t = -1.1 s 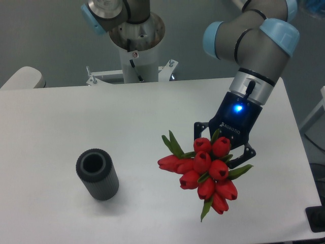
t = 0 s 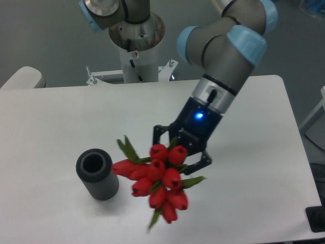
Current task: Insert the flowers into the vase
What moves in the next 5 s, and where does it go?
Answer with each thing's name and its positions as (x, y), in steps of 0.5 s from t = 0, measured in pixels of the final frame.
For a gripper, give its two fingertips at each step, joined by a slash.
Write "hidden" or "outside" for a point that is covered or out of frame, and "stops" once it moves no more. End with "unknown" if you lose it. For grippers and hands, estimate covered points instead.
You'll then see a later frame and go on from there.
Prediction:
red tulip bouquet: (158, 178) (117, 165) (83, 147) (61, 139) (52, 136) (49, 135) (53, 140) (56, 144) (60, 148) (64, 152) (69, 159)
gripper: (167, 184)/(156, 177) (125, 180)/(115, 171) (90, 162)/(81, 151) (73, 159)/(64, 148) (58, 154)/(50, 143) (60, 156)/(52, 145) (64, 159)/(58, 149) (66, 160)/(60, 151) (68, 164)/(63, 154) (70, 167)/(65, 157) (77, 173)/(68, 155)

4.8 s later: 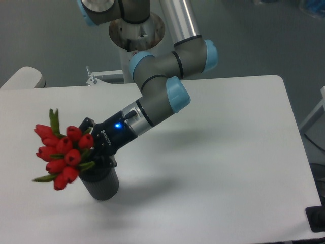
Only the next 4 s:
red tulip bouquet: (67, 154) (71, 164) (78, 164) (84, 163) stops
gripper: (73, 170)/(67, 157) (87, 177)/(70, 147) (88, 178)/(72, 148) (101, 177)/(84, 148) (105, 174)/(88, 146) (150, 163)/(127, 140) (210, 163)/(181, 145) (259, 171)/(226, 157) (281, 168)/(250, 150)

